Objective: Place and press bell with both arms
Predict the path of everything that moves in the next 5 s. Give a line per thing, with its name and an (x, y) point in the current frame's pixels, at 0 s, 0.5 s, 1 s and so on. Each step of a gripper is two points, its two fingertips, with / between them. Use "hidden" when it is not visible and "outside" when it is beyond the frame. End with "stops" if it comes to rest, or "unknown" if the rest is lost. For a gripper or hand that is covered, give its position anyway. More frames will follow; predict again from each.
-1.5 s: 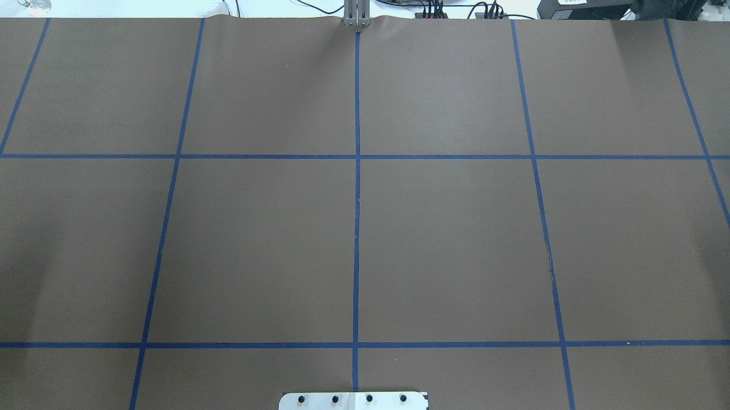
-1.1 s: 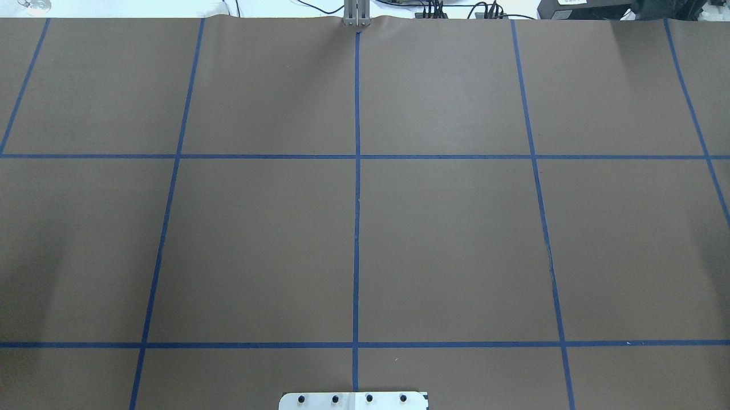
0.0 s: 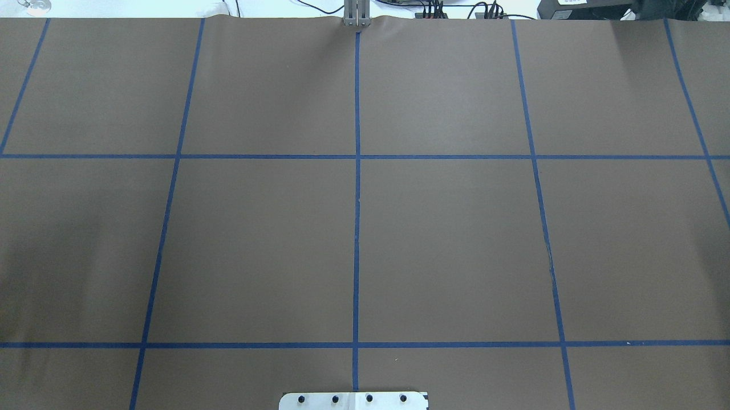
light blue bell: hidden hidden (25, 221) (98, 178) (204, 174) (298, 186) (339, 213) (351, 217) (357, 216) stops
robot's left gripper: outside outside (8, 223)/(35, 230) (71, 167)/(100, 173) (173, 156)/(204, 159) (287, 185)/(319, 184) (323, 214)/(354, 213) (335, 217)/(365, 217) (339, 216)/(371, 215) (338, 211)/(379, 211) (326, 160)/(369, 156)

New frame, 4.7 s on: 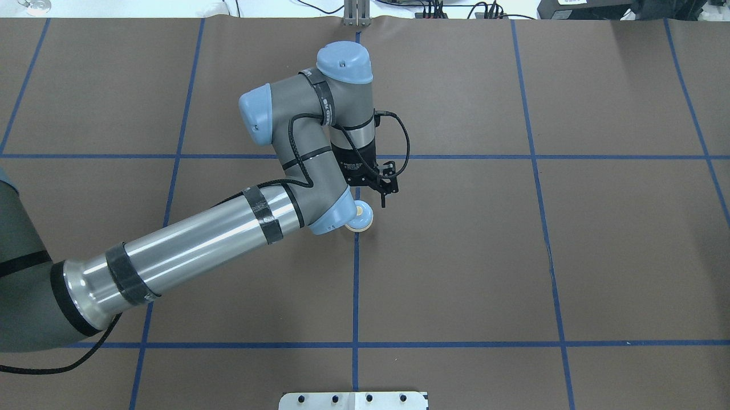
robot's left gripper: (338, 198)/(381, 197) (305, 134)/(349, 130) (209, 123)/(250, 125) (72, 134)/(112, 144) outside outside outside outside outside outside outside
robot's right gripper: outside outside outside outside (636, 117)/(672, 114) (503, 128)/(545, 130) (402, 159)/(449, 163) (340, 171)/(380, 174) (348, 190)/(350, 190) (354, 198)/(354, 198) (353, 203)/(353, 203)

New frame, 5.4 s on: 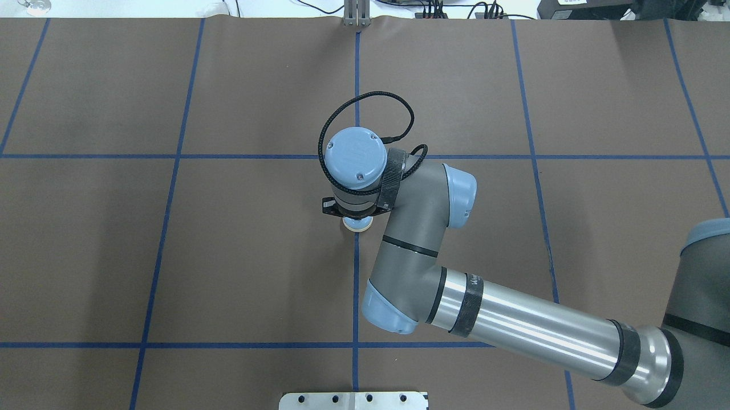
robot's right gripper: (352, 204)/(352, 204) (349, 201)/(349, 201) (359, 176)/(359, 176) (413, 136)/(448, 137) (525, 113)/(566, 107) (661, 134)/(700, 125) outside outside stops

